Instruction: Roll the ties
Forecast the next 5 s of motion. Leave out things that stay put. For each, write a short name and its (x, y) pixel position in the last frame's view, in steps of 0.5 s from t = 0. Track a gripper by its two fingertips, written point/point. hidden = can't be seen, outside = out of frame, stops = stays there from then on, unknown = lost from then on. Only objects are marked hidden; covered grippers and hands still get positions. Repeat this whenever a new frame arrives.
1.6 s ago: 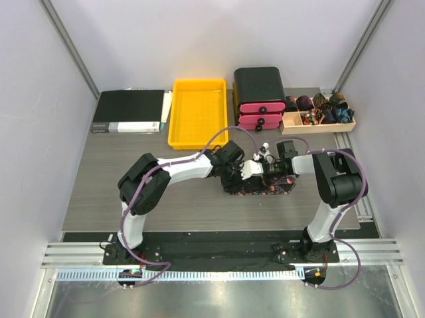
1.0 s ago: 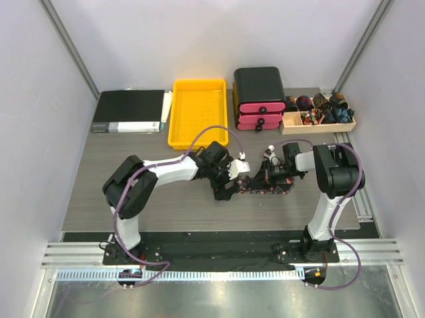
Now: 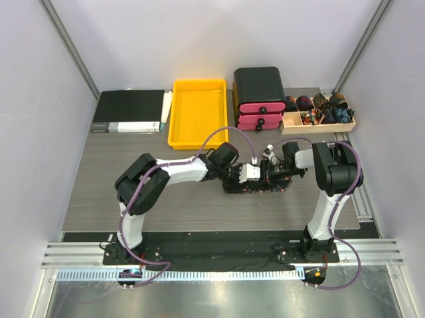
robot's left gripper: (242, 184)/(242, 193) (238, 187)/(238, 195) (238, 186)/(239, 194) (236, 182)/(238, 197) (238, 179)/(240, 196) (242, 185)/(242, 192) (241, 184)/(242, 191) (241, 182)/(242, 196) (241, 177)/(244, 194) (246, 176)/(248, 193) (244, 183)/(244, 190)

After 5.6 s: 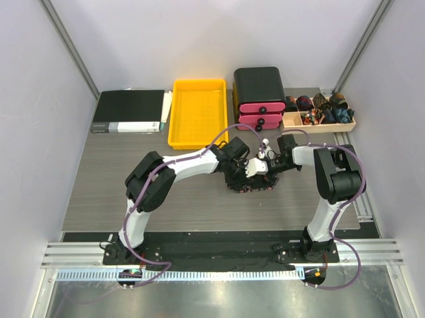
robot's left gripper: (238, 182)/(239, 189) (234, 180)/(237, 194) (234, 175)/(237, 192) (241, 180)/(242, 191) (241, 181)/(242, 189) (238, 177)/(240, 184) (237, 178)/(239, 185) (236, 178)/(238, 185) (235, 176)/(238, 188) (226, 175)/(230, 191) (235, 175)/(237, 184)
robot's right gripper: (244, 182)/(249, 186) (246, 185)/(246, 185) (247, 187)/(247, 187) (247, 187)/(247, 187) (251, 171)/(254, 173) (253, 178)/(254, 178) (252, 177)/(254, 178) (245, 175)/(247, 176) (242, 180)/(243, 181) stops

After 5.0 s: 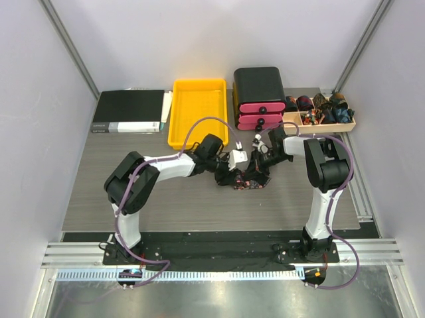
robot's left gripper: (235, 175)/(237, 184) (244, 176)/(245, 184) (244, 178)/(246, 185) stops
robot's right gripper: (243, 181)/(243, 181) (244, 181)/(244, 181) (244, 181)/(244, 181) (246, 180)/(247, 180) (252, 174)/(256, 178) (249, 179)/(253, 183) (249, 179)/(252, 182) (248, 178)/(252, 182) (247, 177)/(252, 181) (249, 173)/(253, 178) (250, 176)/(250, 177)

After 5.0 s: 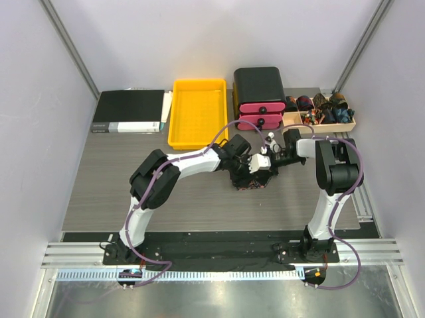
robot's left gripper: (245, 178)/(246, 188) (241, 178)/(244, 192) (241, 175)/(247, 188) (235, 177)/(244, 190) (237, 178)/(242, 187) (238, 179)/(242, 188) (238, 179)/(242, 188) (238, 179)/(242, 187) (238, 179)/(242, 187) (233, 178)/(239, 191) (237, 175)/(243, 191)

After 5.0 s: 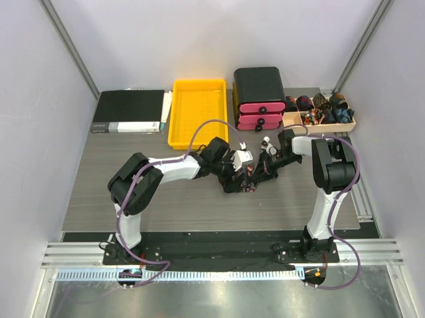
dark floral tie: (247, 179) (248, 180) (248, 180) (247, 180) (247, 180) (247, 180) (247, 180) (248, 177) (263, 160) (301, 125) (297, 116)
robot's left gripper: (235, 175)/(241, 191) (240, 175)/(244, 192) (246, 172)/(246, 191) (247, 178)/(246, 188) (243, 179)/(246, 188) (243, 179)/(247, 187) (243, 179)/(247, 187) (235, 177)/(244, 195) (220, 158)/(230, 176) (215, 160)/(227, 177) (209, 164)/(222, 180)
robot's right gripper: (251, 182)/(251, 183) (251, 183)/(251, 184) (251, 185)/(251, 185) (251, 184)/(251, 184) (255, 170)/(266, 177) (249, 174)/(258, 183) (249, 179)/(249, 179) (249, 177)/(250, 178) (263, 165)/(264, 165) (320, 115)/(321, 116) (303, 111)/(304, 111)

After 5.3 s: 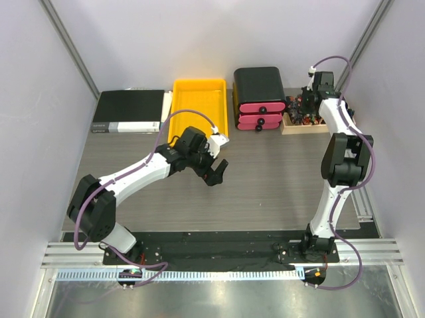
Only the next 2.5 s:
robot's left gripper: (209, 165)/(222, 181) (208, 167)/(222, 182) (208, 169)/(221, 184) (207, 169)/(220, 184) (195, 151)/(212, 160) (155, 141)/(174, 140)
robot's right gripper: (301, 111)/(302, 111) (298, 112)/(300, 112) (293, 118)/(295, 118) (287, 115)/(297, 116) (291, 93)/(308, 96) (287, 127)/(307, 131)

